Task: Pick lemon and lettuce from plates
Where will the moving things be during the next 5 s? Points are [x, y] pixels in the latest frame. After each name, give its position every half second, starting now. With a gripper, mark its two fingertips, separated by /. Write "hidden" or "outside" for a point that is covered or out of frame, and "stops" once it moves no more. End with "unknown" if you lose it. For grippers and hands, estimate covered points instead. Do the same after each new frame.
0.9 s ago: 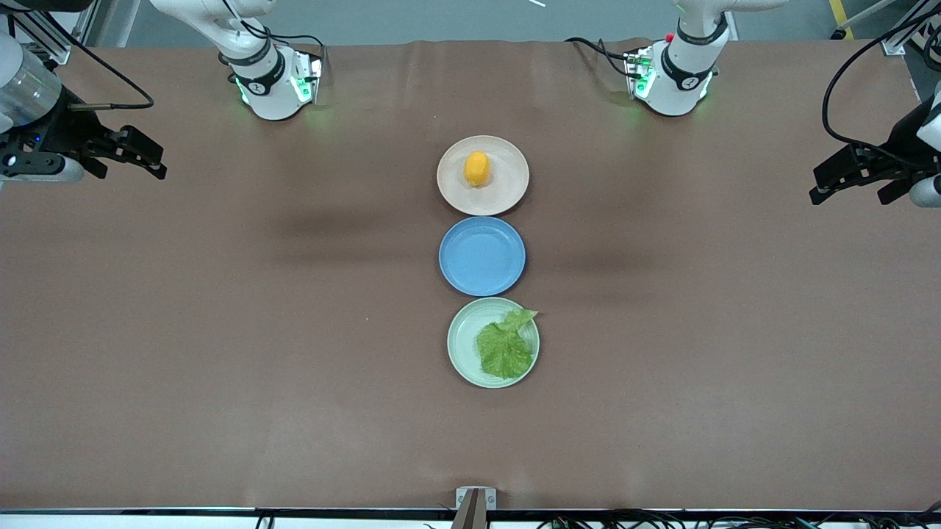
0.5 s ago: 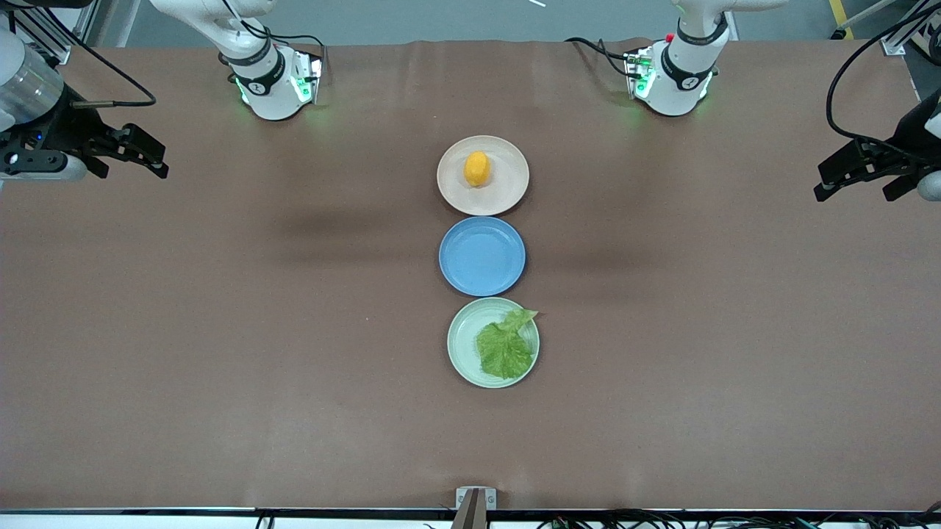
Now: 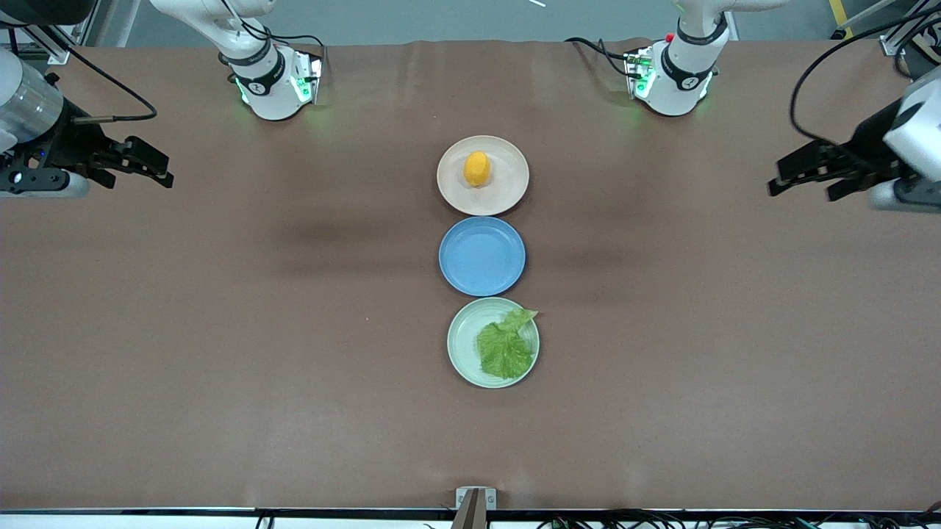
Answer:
yellow lemon: [476, 169] [476, 169] [476, 169] [476, 169] [476, 169] [476, 169] [476, 169] [476, 169] [476, 170] [474, 174] [410, 211]
green lettuce leaf: [506, 345] [506, 345] [506, 345] [506, 345] [506, 345] [506, 345] [506, 345] [506, 345] [507, 347] [506, 351] [529, 338]
robot's left gripper: [769, 192]/[823, 197] [620, 251]/[668, 251] [537, 314]/[576, 304] [518, 337]/[552, 326] [509, 347]/[536, 337] [502, 345]/[527, 336] [503, 344]/[526, 336] [507, 342]/[522, 337] [513, 341]/[515, 340] [510, 346]/[511, 346] [523, 340]/[524, 339]
robot's right gripper: [116, 183]/[169, 183] [119, 186]/[172, 186] [119, 194]/[172, 193] [152, 238]/[201, 239] [264, 215]/[307, 231] [400, 169]/[434, 188] [444, 167]/[477, 179] [454, 171]/[488, 179] [460, 165]/[493, 172] [465, 175]/[487, 180] [400, 206]/[426, 214]

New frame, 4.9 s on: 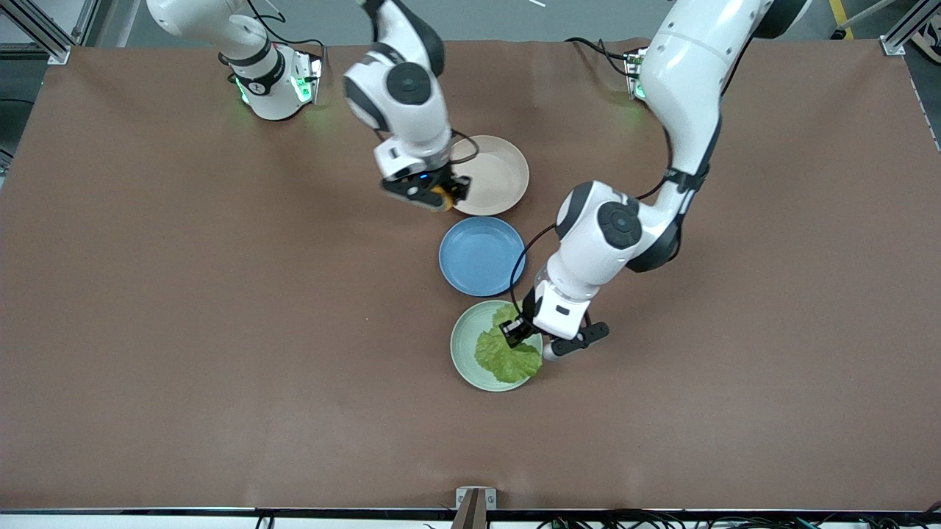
yellow lemon: [443, 194] [309, 262] [261, 288] stops
green lettuce leaf: [509, 347] [592, 309] [636, 288] [657, 284] stops
robot's left gripper: [510, 345]/[511, 344] [595, 308]/[597, 307] [639, 287]/[640, 287] [666, 276]/[667, 276] [666, 277]/[677, 278] [709, 253]/[750, 253] [777, 207]/[830, 209] [818, 195]/[880, 196] stops
robot's right gripper: [430, 193]/[455, 201] [295, 263]/[323, 268] [250, 288]/[276, 289] [251, 294]/[275, 294] [252, 293]/[279, 293] [225, 291]/[263, 289] [147, 270]/[193, 269] [94, 270]/[144, 271] [82, 255]/[134, 256] [82, 222]/[135, 223] [73, 211]/[128, 212]

